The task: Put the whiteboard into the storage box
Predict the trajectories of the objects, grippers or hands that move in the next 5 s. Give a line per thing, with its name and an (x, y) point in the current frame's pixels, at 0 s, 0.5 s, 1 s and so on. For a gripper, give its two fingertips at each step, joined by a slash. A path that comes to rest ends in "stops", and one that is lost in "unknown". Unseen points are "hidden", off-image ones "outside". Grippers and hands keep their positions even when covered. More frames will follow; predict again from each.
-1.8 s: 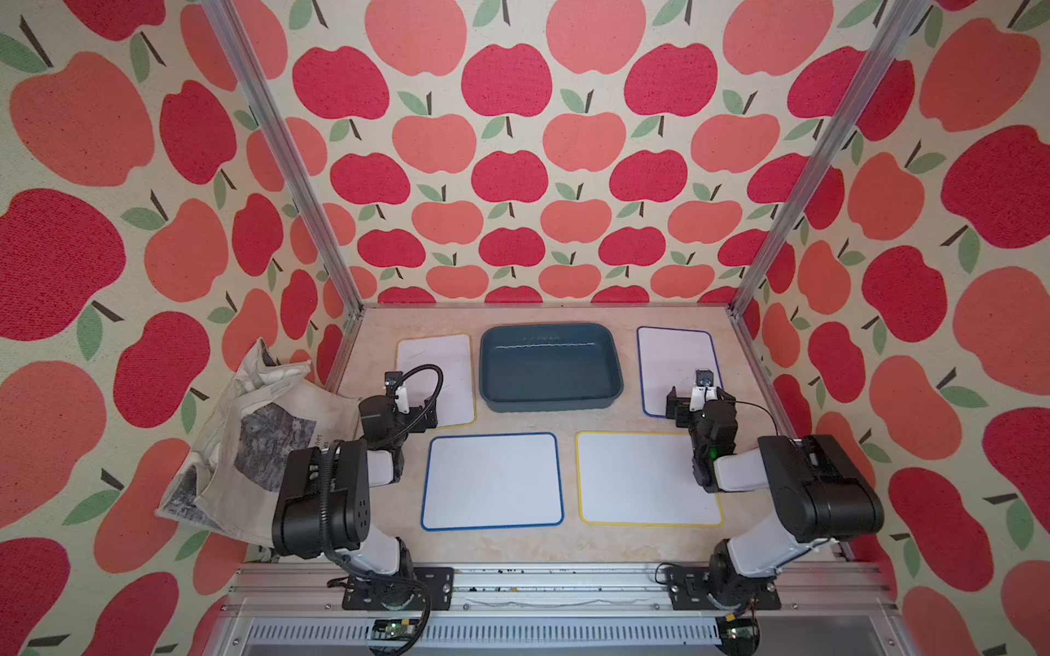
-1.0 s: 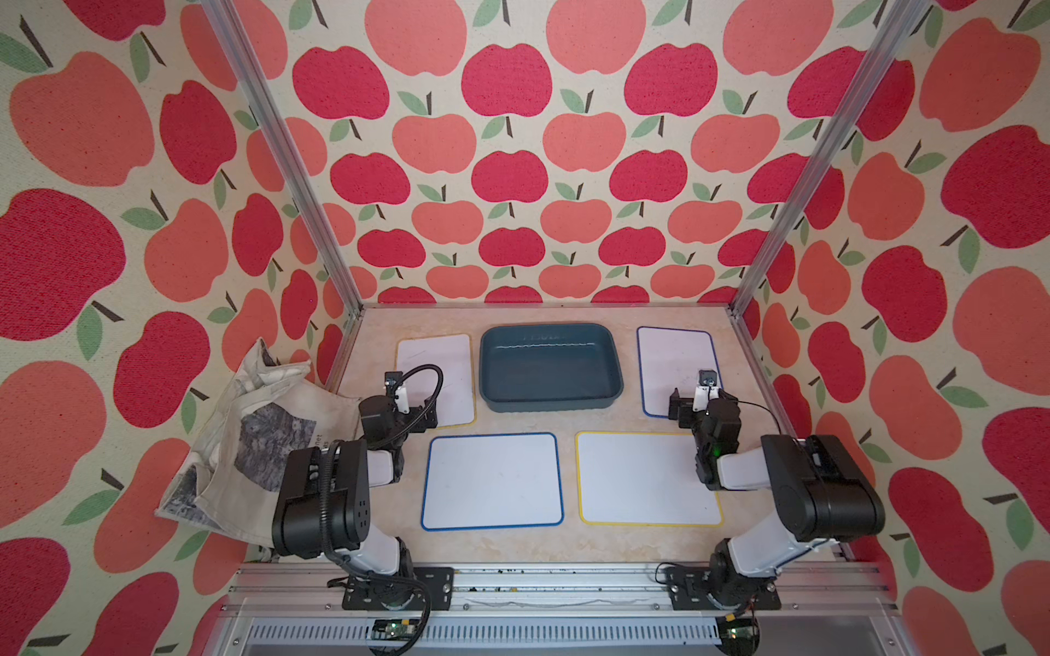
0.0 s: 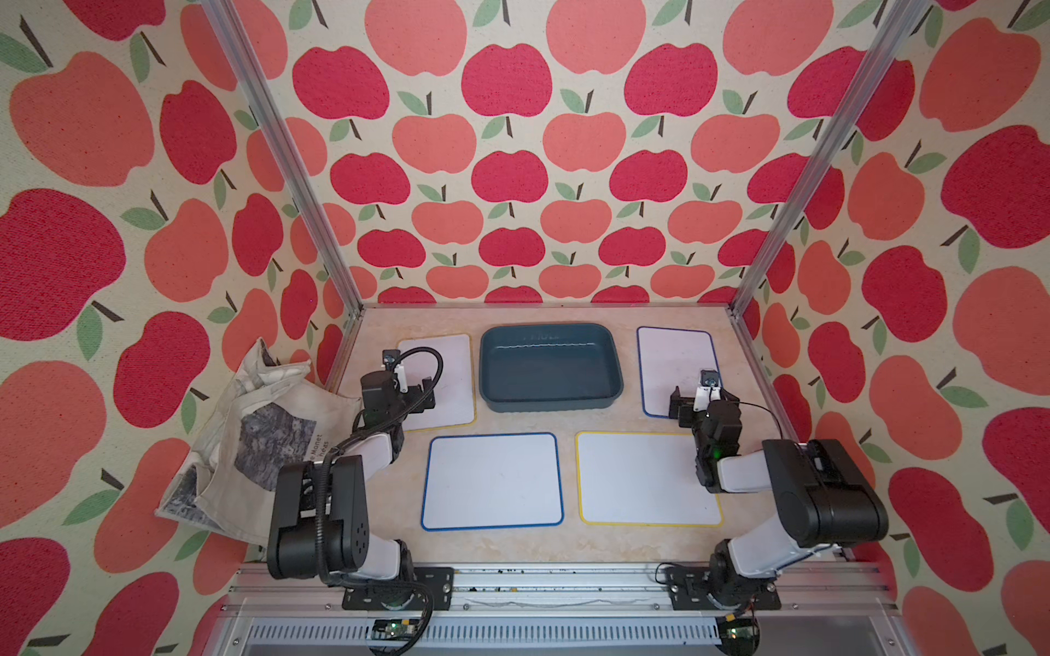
robot's left gripper: (390, 382)/(428, 379) (367, 395)/(409, 382) (386, 418)/(425, 404) (400, 464)/(432, 449) (407, 495)/(435, 480) (415, 505)/(443, 491) (421, 502)/(448, 487) (427, 497)/(455, 484) (435, 496)/(463, 485) (440, 484)/(469, 478) (434, 471)/(463, 463)
robot's right gripper: (679, 386)/(720, 388) (694, 361)/(740, 365) (651, 390)/(696, 388) (596, 441)/(636, 434) (561, 466)/(597, 463) (537, 475)/(572, 471) (533, 476)/(566, 476) (530, 478)/(562, 478) (539, 488)/(571, 489) (545, 488)/(577, 490) (552, 485)/(585, 489)

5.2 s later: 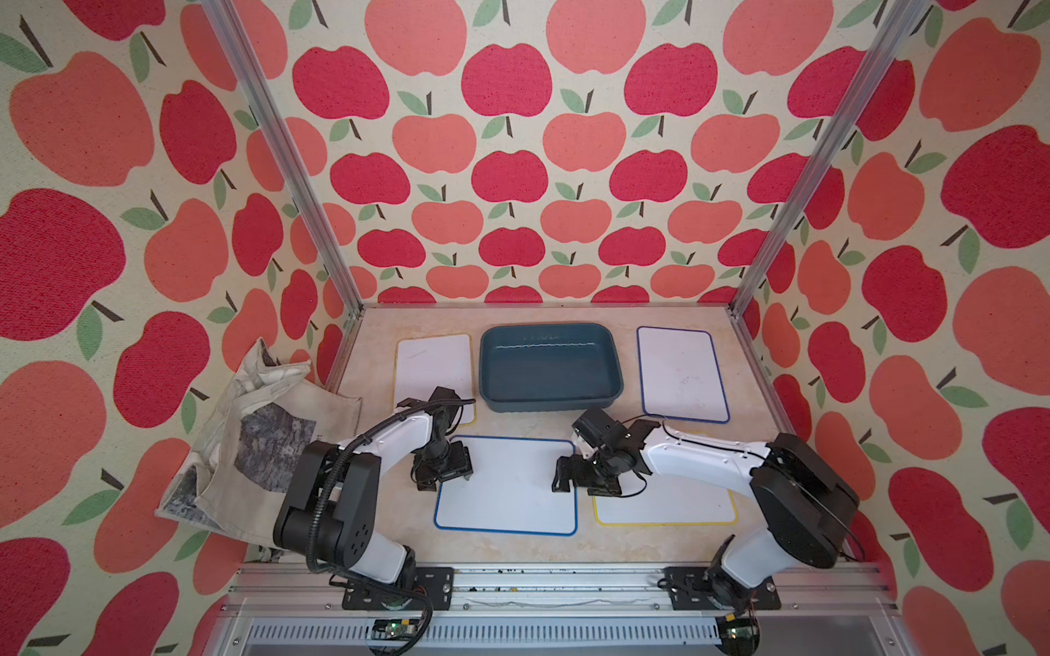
blue-framed whiteboard: (509, 482) (517, 484) (517, 484) (517, 484) (518, 484) (518, 485) (519, 487) (526, 487) (536, 485) stops
robot's left gripper: (438, 489)/(467, 479) (447, 499)/(477, 488) (436, 516)/(466, 498) (447, 518)/(478, 508) (449, 516)/(479, 511) (450, 517)/(479, 512) (452, 517)/(479, 508) (461, 518)/(488, 508) (468, 503)/(494, 493) (461, 476)/(489, 468) (462, 487)/(492, 481)

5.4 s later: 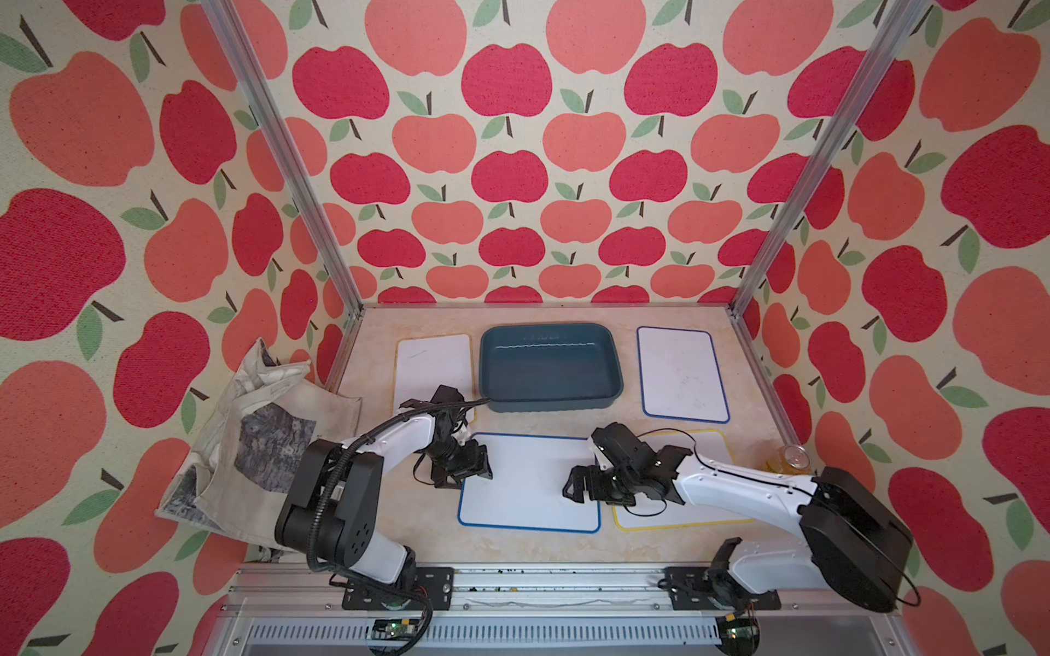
robot's left gripper: (465, 487)/(493, 478) (466, 486)/(491, 479) (467, 481)/(491, 475) (467, 482)/(486, 477) (467, 488)/(478, 485) (469, 490)/(477, 488) (468, 503)/(474, 501) (468, 494)/(470, 494) (503, 484)/(504, 484) (461, 474)/(483, 463) (430, 507)/(453, 491)

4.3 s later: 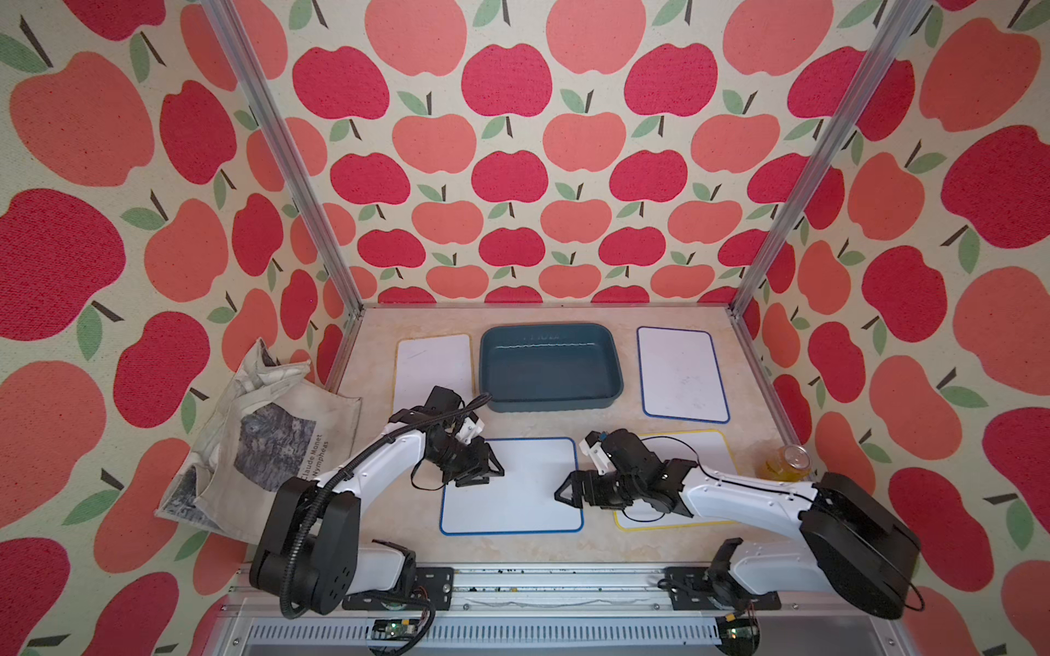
blue-framed whiteboard: (512, 484) (513, 484) (515, 484) (532, 481) stops
robot's left gripper: (488, 479)/(502, 472) (435, 491)/(459, 477) (438, 504)/(460, 488) (465, 503)/(488, 492) (455, 502)/(488, 489) (464, 509)/(497, 502) (470, 514)/(500, 511) (474, 516)/(501, 504) stops
robot's right gripper: (556, 495)/(584, 496) (564, 499)/(596, 498) (564, 495)/(596, 495) (567, 492)/(601, 496) (568, 493)/(604, 495) (567, 493)/(603, 494) (569, 493)/(604, 494) (571, 493)/(606, 493) (571, 488)/(605, 488) stops

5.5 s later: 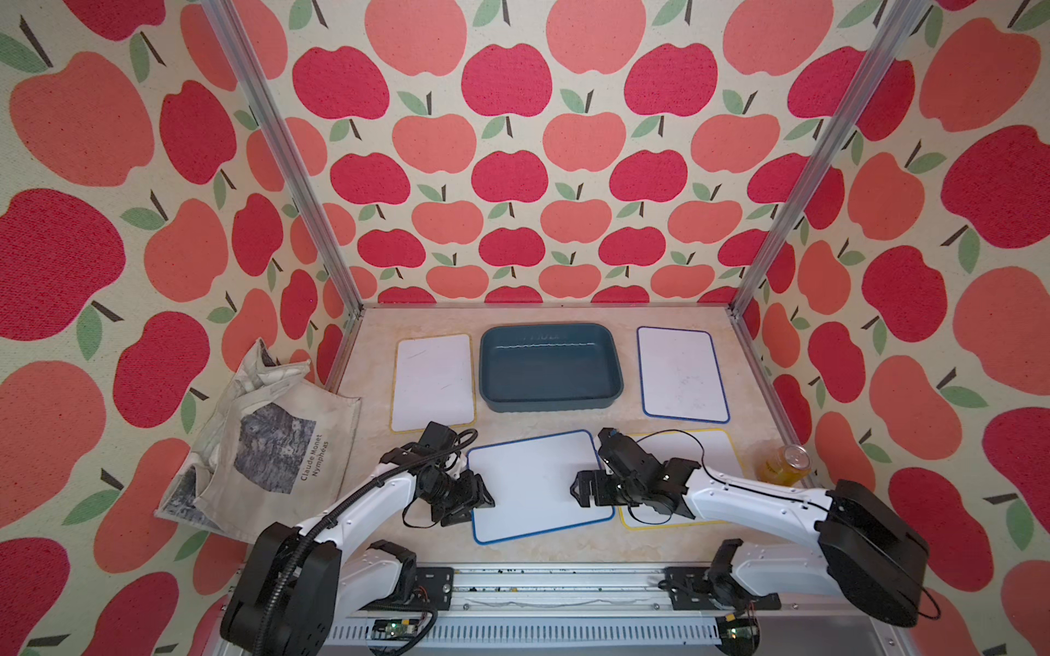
robot's left gripper: (474, 516)/(495, 504) (472, 517)/(491, 507) (470, 499)/(491, 491) (460, 491)/(487, 481) (477, 495)/(503, 485) (479, 496)/(502, 483) (479, 491)/(500, 477) (475, 493)/(492, 484) (471, 495)/(488, 488) (460, 492)/(491, 485) (453, 506)/(490, 501)

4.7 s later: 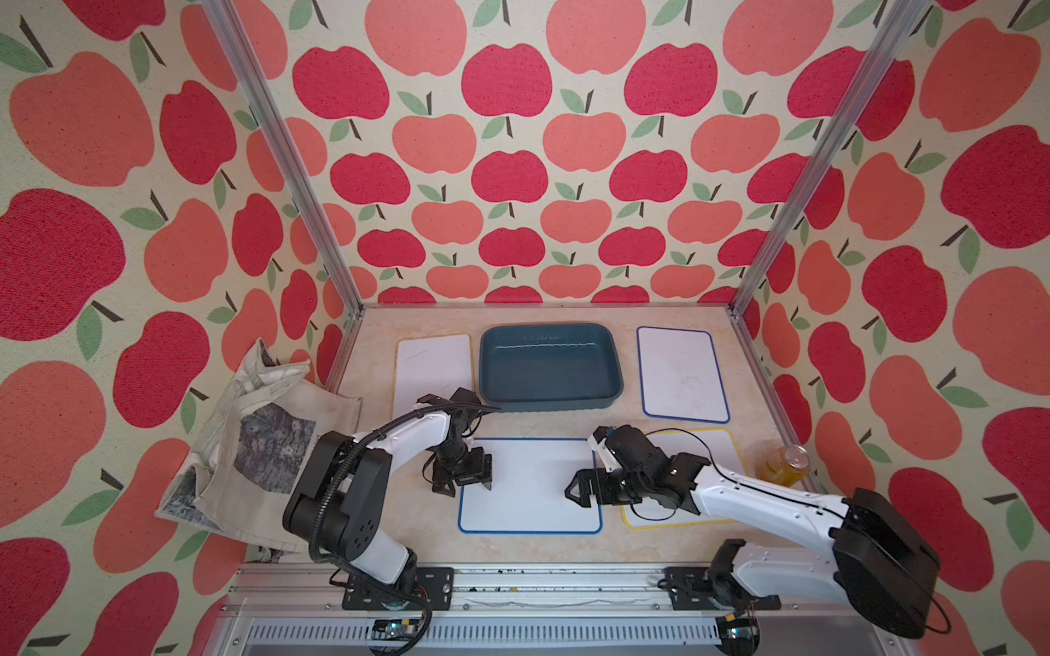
robot's left gripper: (455, 494)/(488, 488) (457, 514)/(495, 508) (472, 527)/(509, 523) (471, 527)/(507, 515) (471, 526)/(507, 514) (463, 522)/(499, 508) (448, 508)/(485, 501) (450, 505)/(487, 501) (458, 505)/(492, 499) (461, 505)/(493, 501) (469, 504)/(499, 495)

